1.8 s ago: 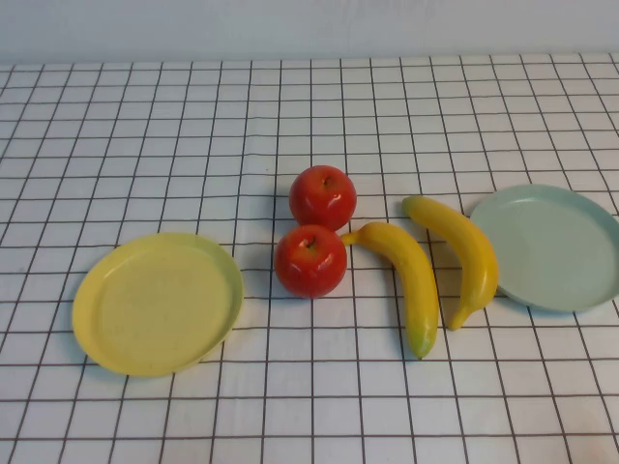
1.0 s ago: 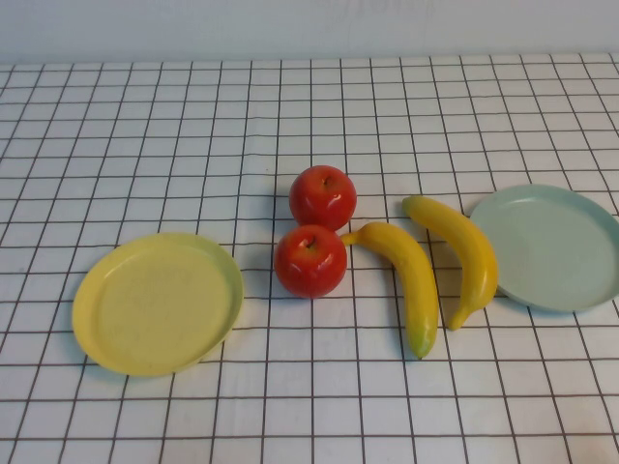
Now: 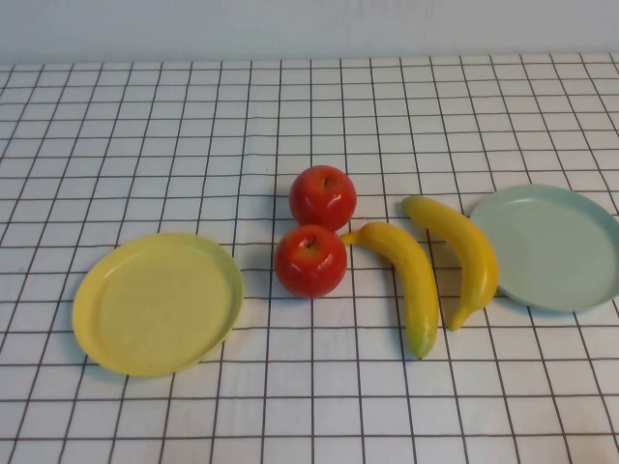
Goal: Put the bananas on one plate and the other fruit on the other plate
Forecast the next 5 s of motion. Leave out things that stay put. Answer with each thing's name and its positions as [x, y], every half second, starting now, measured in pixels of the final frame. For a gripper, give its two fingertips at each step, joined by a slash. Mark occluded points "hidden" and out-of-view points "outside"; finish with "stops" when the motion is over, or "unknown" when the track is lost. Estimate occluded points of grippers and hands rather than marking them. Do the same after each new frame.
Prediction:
robot's left gripper: outside outside outside [7, 294]/[22, 295] [190, 266]/[257, 293] [293, 241]/[348, 279] [308, 239]/[358, 275] [297, 232]/[342, 264] [299, 177]/[314, 188] [248, 186]/[304, 214] [287, 237]/[341, 267]

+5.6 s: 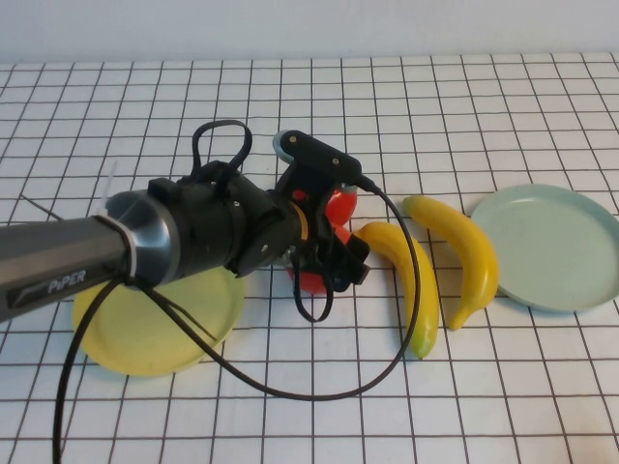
red apple: [317, 258] [319, 256] [308, 197] [197, 246] [148, 276] [139, 285] [137, 291] stops
red apple: [323, 198] [323, 198] [323, 198] [323, 198] [323, 198] [323, 198] [323, 198] [323, 198] [321, 197] [318, 196] [310, 197]
robot's left gripper: [305, 237]/[357, 268] [310, 236]/[354, 262] [297, 171]/[345, 201] [148, 233]/[205, 248] [129, 256]/[184, 270] [111, 263]/[173, 276] [137, 165]/[204, 182] [280, 140]/[336, 165] [327, 168]/[375, 198] [313, 174]/[360, 203] [319, 176]/[353, 197]

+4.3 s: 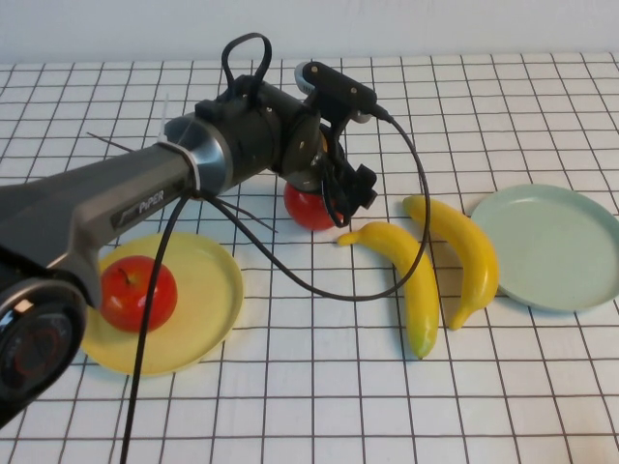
red apple: [317, 196] [318, 196] [287, 198] [249, 194] [216, 174] [214, 162] [220, 155] [229, 155] [238, 157] [219, 212] [204, 258]
robot's left gripper: [316, 171]/[364, 200] [315, 174]/[358, 201] [313, 175]/[346, 196] [227, 159]/[259, 181] [228, 155]/[279, 182] [188, 109]/[243, 132] [207, 145]/[255, 165] [214, 151]/[260, 169] [227, 153]/[268, 165] [197, 173]/[243, 187] [187, 252]/[230, 268]

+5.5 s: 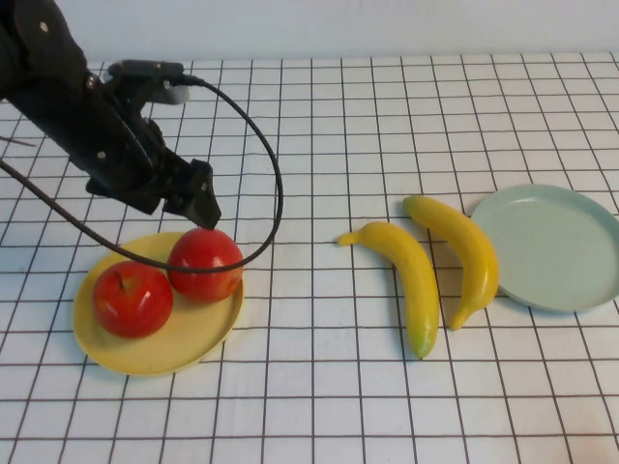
robot's left gripper: [164, 209]/[215, 222] [111, 187]/[141, 194] [24, 310]/[25, 310] outside outside outside stops

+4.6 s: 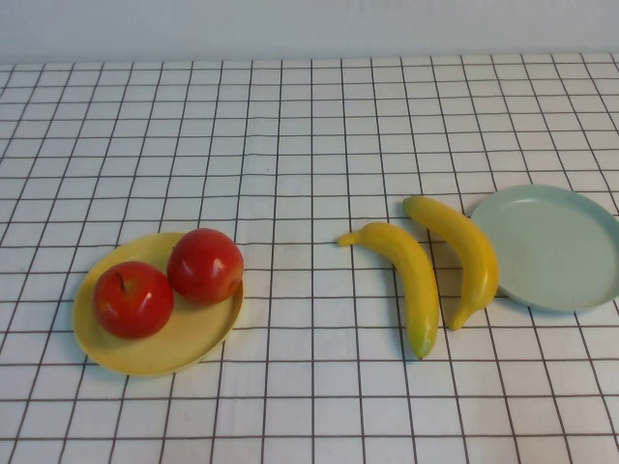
yellow banana: [465, 249] [465, 249] [465, 249] [465, 249] [465, 246] [467, 242] [503, 230] [593, 211] [561, 221] [575, 228] [569, 228]
robot's right gripper: outside outside outside [510, 264]/[524, 255] [453, 258]/[494, 239] [457, 243]/[480, 233] [488, 218]/[514, 208] [591, 213]/[617, 208] [560, 233]/[593, 225] [485, 210]/[505, 206] [421, 266]/[433, 258]

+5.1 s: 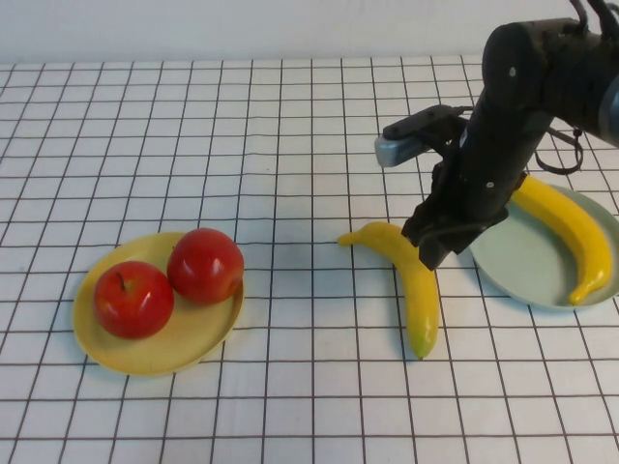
yellow banana: [408, 275] [408, 275] [410, 277] [436, 266] [480, 248] [524, 230] [533, 240] [527, 240] stops
robot's right gripper: [425, 264]/[447, 252] [405, 297]/[448, 283] [405, 291]/[432, 284] [399, 248]/[424, 240] [566, 228]/[596, 214] [519, 244]/[546, 234] [545, 246]/[574, 234] outside outside outside outside

